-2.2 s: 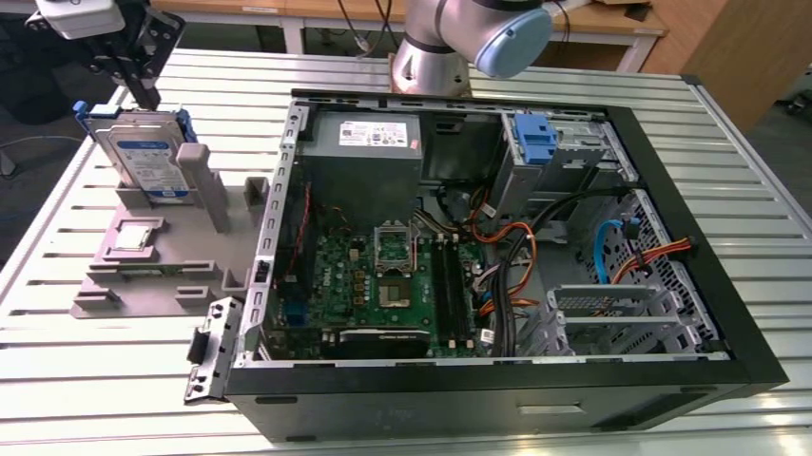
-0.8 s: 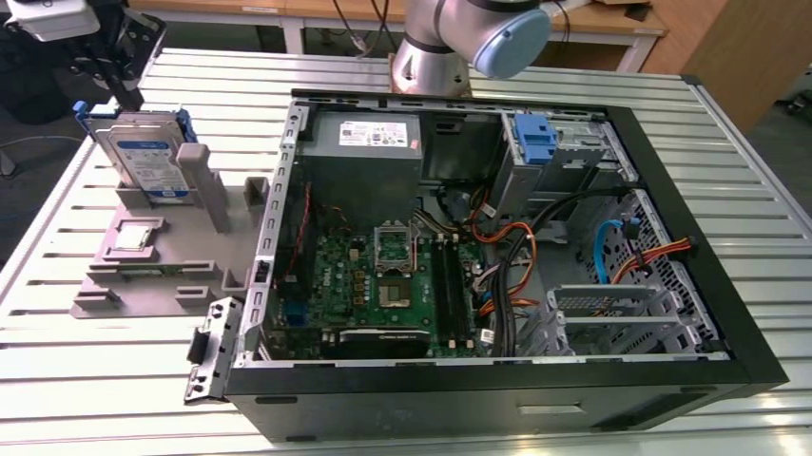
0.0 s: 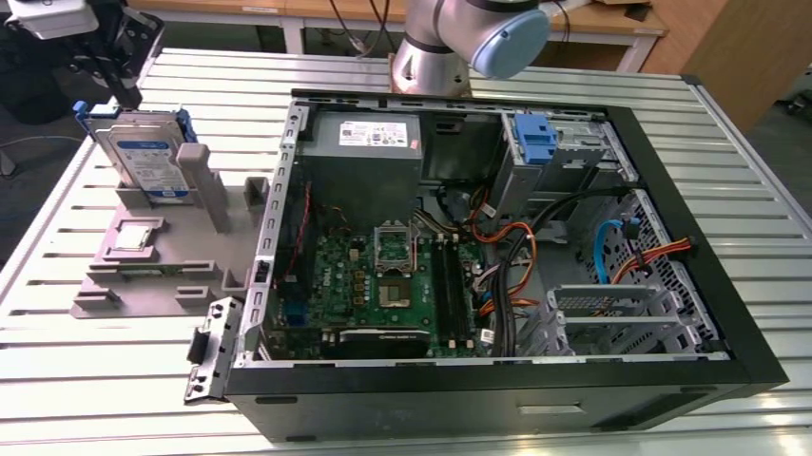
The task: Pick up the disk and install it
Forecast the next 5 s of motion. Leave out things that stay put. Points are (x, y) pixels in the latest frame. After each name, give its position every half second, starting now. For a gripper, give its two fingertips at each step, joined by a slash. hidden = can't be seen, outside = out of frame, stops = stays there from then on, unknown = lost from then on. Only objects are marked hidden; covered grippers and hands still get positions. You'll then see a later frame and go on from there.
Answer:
gripper: (136, 106)/(136, 106) (136, 104)/(136, 104) (136, 103)/(135, 103) (133, 103)/(133, 103) (132, 104)/(132, 104) (127, 103)/(127, 103) (119, 102)/(119, 102) (111, 101)/(111, 101) (103, 101)/(103, 101) (98, 101)/(98, 101) (96, 101)/(96, 101)

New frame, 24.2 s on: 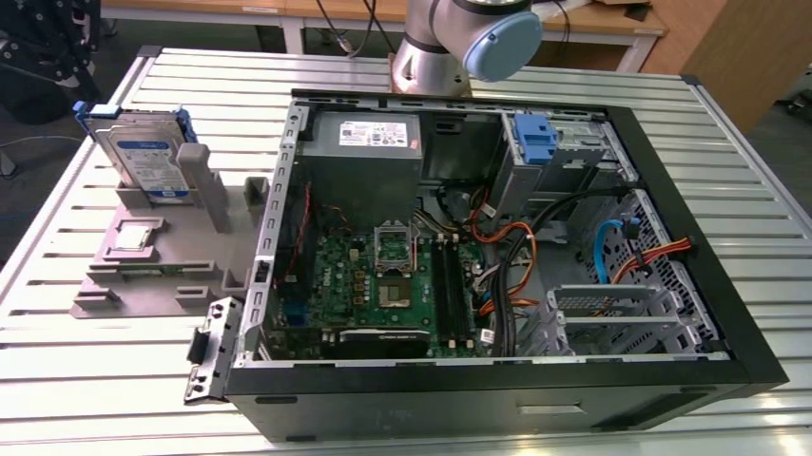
gripper: (92, 102)/(92, 102) (92, 102)/(92, 102) (93, 102)/(92, 103) (95, 104)/(95, 104) (97, 104)/(97, 104) (101, 99)/(93, 109) (106, 92)/(86, 115) (110, 91)/(85, 121) (112, 97)/(90, 128) (115, 103)/(93, 134) (118, 108)/(96, 140)

